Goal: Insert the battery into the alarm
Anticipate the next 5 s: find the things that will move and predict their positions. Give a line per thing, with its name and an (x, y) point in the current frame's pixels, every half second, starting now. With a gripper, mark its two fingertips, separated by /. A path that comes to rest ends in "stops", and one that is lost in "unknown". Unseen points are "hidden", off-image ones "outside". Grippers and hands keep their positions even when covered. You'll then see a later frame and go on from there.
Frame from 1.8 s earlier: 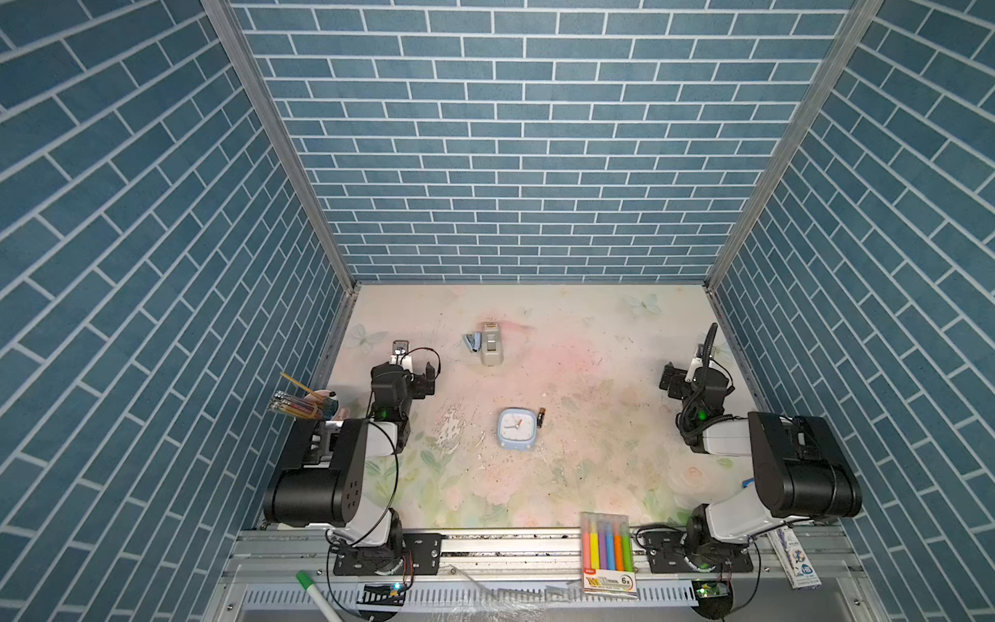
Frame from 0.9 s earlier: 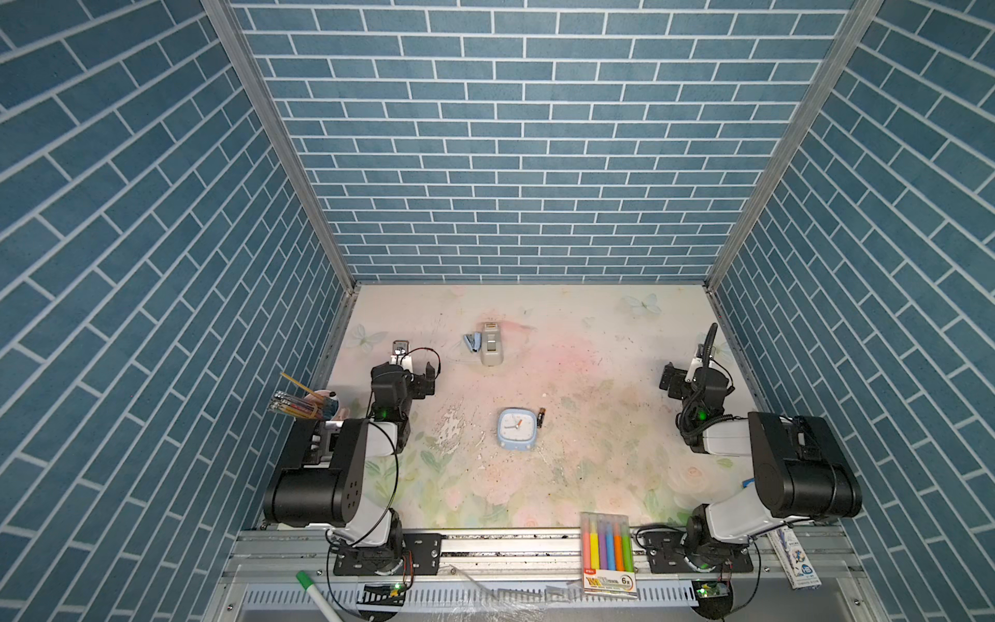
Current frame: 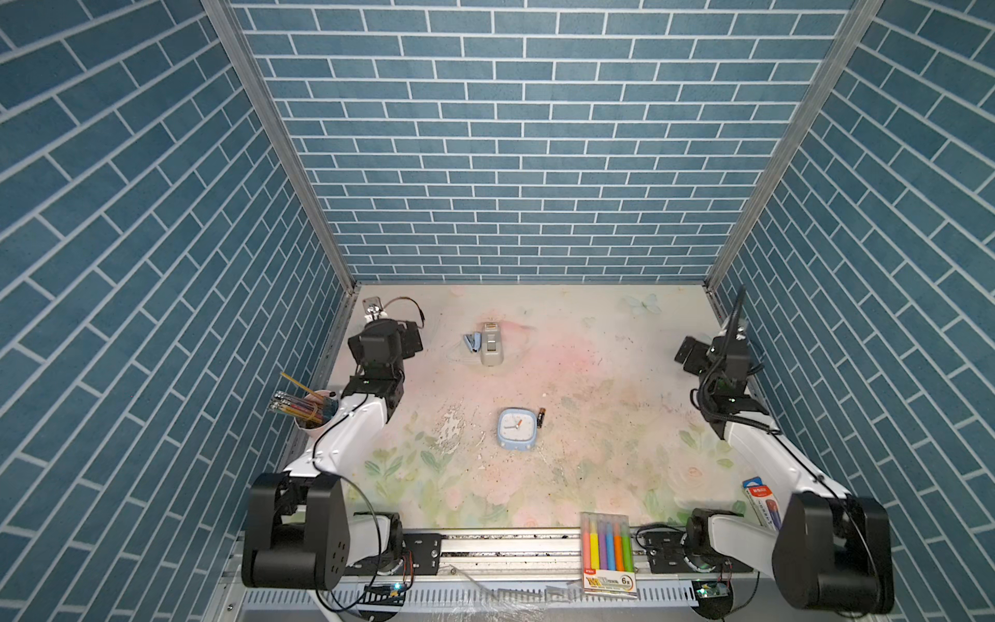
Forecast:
light blue alarm clock: (518, 428) (518, 428) (518, 428) (518, 428) (518, 428) (520, 427) (522, 426) (524, 425) (525, 423) (527, 420) (539, 379)
robot's left gripper: (366, 334)/(407, 324) (441, 390)/(475, 382) (478, 428)/(502, 416) (485, 437)/(506, 423) (494, 436)/(513, 423) (500, 436)/(517, 423) (503, 433)/(519, 422) (505, 431)/(520, 420) (508, 429)/(522, 418) (508, 426)/(523, 413) (468, 364)/(487, 348)
robot's right gripper: (691, 340)/(732, 355) (619, 361)/(651, 372) (563, 412)/(589, 416) (546, 423)/(568, 429) (523, 426)/(548, 436) (522, 427)/(545, 439) (520, 422)/(539, 436) (519, 420)/(534, 433) (526, 422)/(536, 432) (529, 420)/(537, 427) (537, 383)/(551, 380)

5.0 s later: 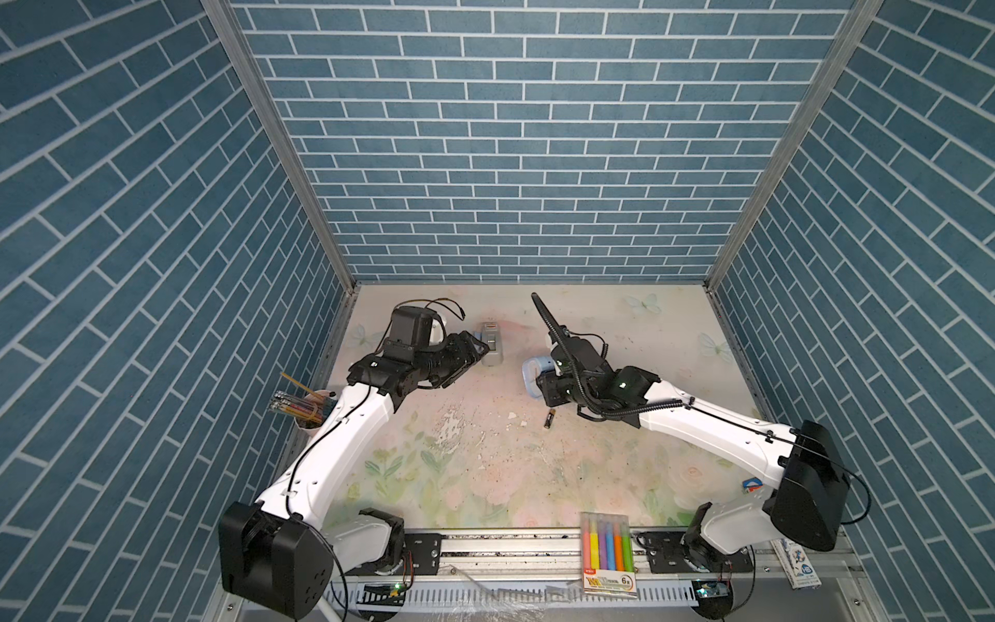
light blue alarm clock: (539, 376) hidden hidden (515, 400) (517, 395) (518, 386) (521, 363) (525, 341) (525, 336) stops
white battery cover: hidden hidden hidden hidden hidden hidden (534, 359) (537, 335) (535, 328) stops
robot's left gripper: (470, 365)/(489, 348) (499, 388)/(514, 365) (507, 394)/(517, 373) (510, 398)/(516, 383) (512, 397)/(518, 382) (510, 385)/(517, 371) (511, 369)/(515, 357) (513, 338)/(512, 328) (513, 333)/(511, 324) (520, 334)/(515, 319) (525, 334)/(523, 326)
robot's right gripper: (539, 381)/(553, 377) (538, 392)/(549, 380) (519, 403)/(529, 391) (519, 409)/(527, 395) (522, 406)/(529, 392) (542, 392)/(562, 373) (558, 347)/(586, 345) (540, 337)/(552, 349) (531, 330)/(536, 340) stops

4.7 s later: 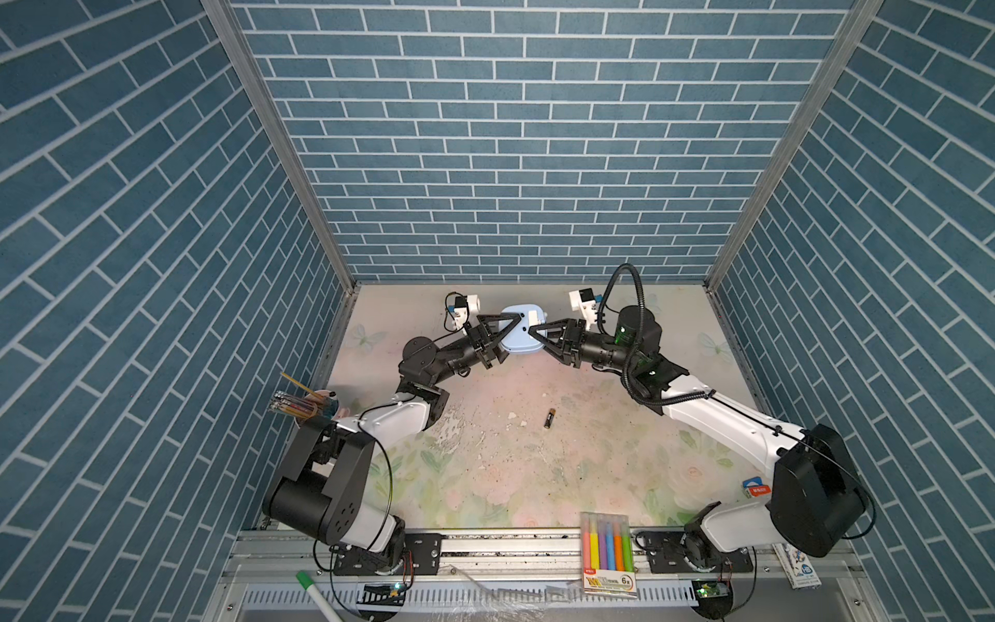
light blue alarm clock: (524, 328) (522, 332) (521, 335) (511, 360) (505, 406) (509, 412) stops
white battery cover: (533, 320) (533, 324) (532, 328) (522, 356) (517, 404) (523, 411) stops
robot's left gripper: (524, 331)/(519, 318) (525, 334)/(523, 326) (520, 337)/(518, 330) (510, 361)/(511, 352) (500, 407)/(509, 400) stops
robot's right gripper: (530, 331)/(532, 338) (530, 334)/(532, 340) (530, 337)/(532, 344) (551, 351)/(570, 362) (563, 390)/(582, 399) (536, 393)/(552, 402) (522, 399)/(536, 407) (517, 402)/(530, 411) (515, 401)/(526, 410) stops

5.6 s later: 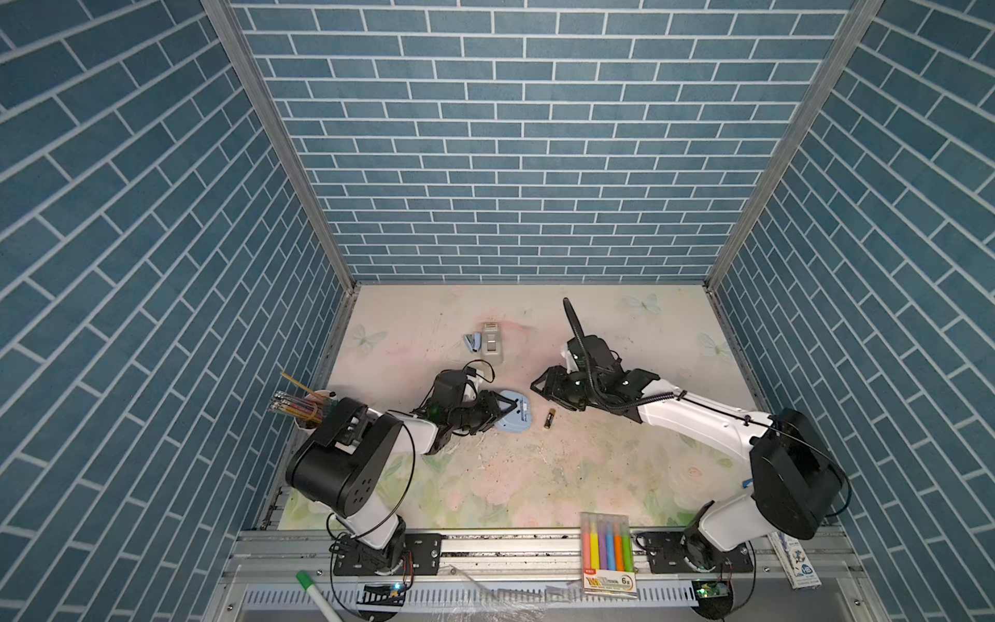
white battery cover: (525, 407) (527, 407) (527, 407) (529, 406) (573, 403) (591, 412) stops
robot's right gripper: (531, 387)/(545, 394) (520, 401)/(535, 404) (521, 407)/(533, 409) (526, 406)/(528, 407) (577, 400)/(578, 401) (591, 410)/(594, 411) (595, 412)/(608, 418) (556, 399)/(570, 403) (548, 408)/(560, 411) (546, 415)/(553, 417) (548, 415)/(552, 416)

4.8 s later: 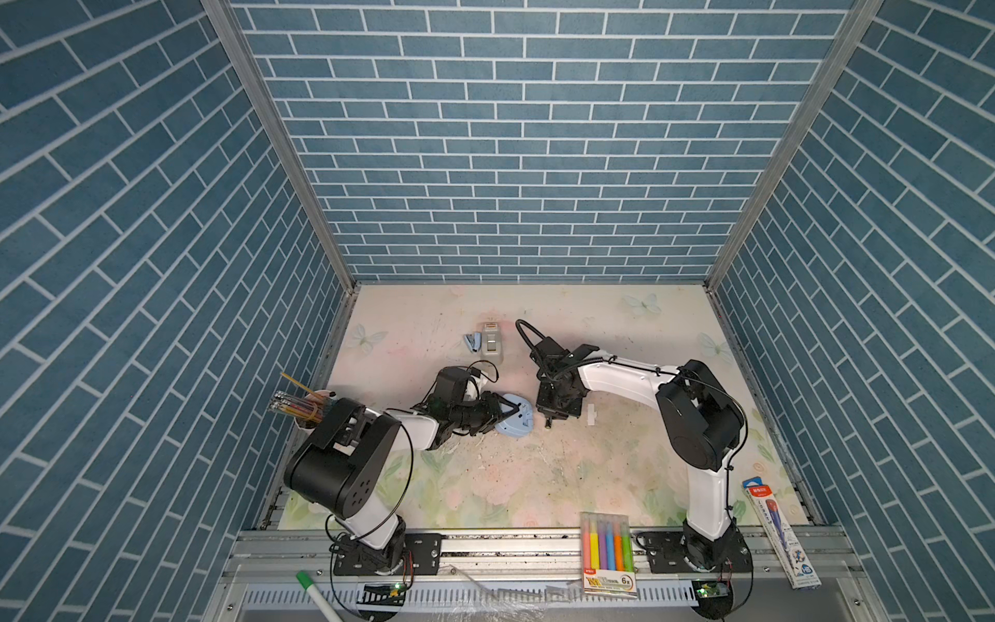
light blue alarm clock: (515, 414) (515, 414) (522, 410) (530, 408) stops
black and copper battery: (549, 418) (563, 412) (578, 409) (585, 407) (572, 404) (555, 400) (552, 402) stops
robot's left gripper: (510, 416)/(518, 410) (510, 416)/(518, 410) (516, 412)/(523, 404) (527, 409)/(532, 402) stops
robot's right gripper: (547, 416)/(551, 417) (559, 413)/(563, 414) (583, 400)/(587, 401) (585, 400)/(589, 401) (569, 401)/(573, 402) (552, 396)/(556, 397) (549, 401)/(553, 402) (547, 401)/(550, 402) (545, 404)/(548, 405) (546, 394)/(560, 398) (551, 385)/(557, 387)

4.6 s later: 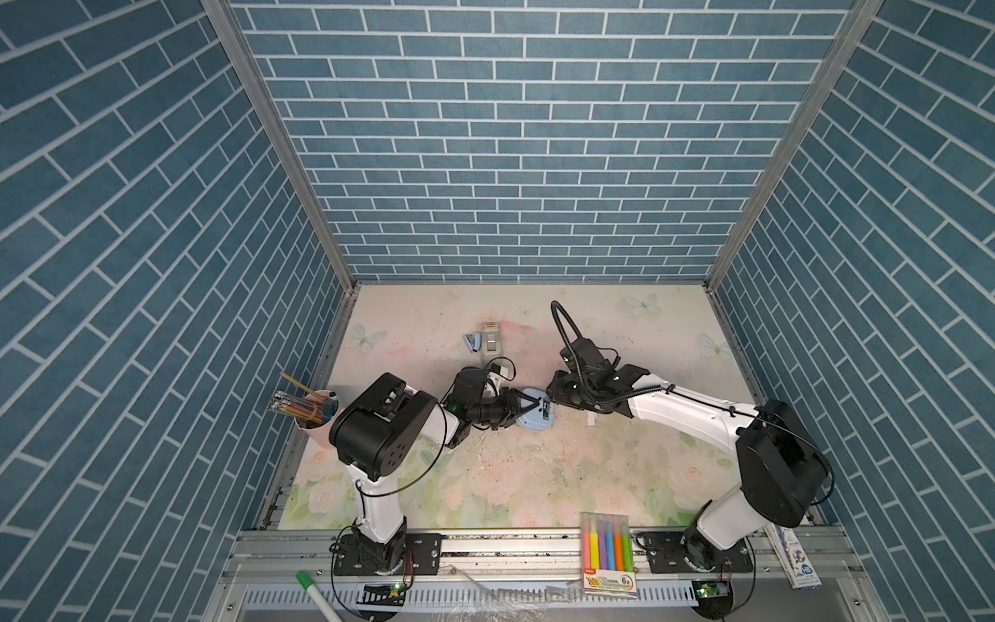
robot's right gripper: (548, 390)/(560, 393) (550, 386)/(555, 388) (547, 391)/(550, 392) (542, 392)/(546, 393) (546, 390)/(551, 392) (547, 393)/(550, 394) (545, 398)/(546, 398) (545, 408)/(545, 408) (542, 416)/(542, 417) (551, 392)/(558, 394) (603, 398)/(617, 402)

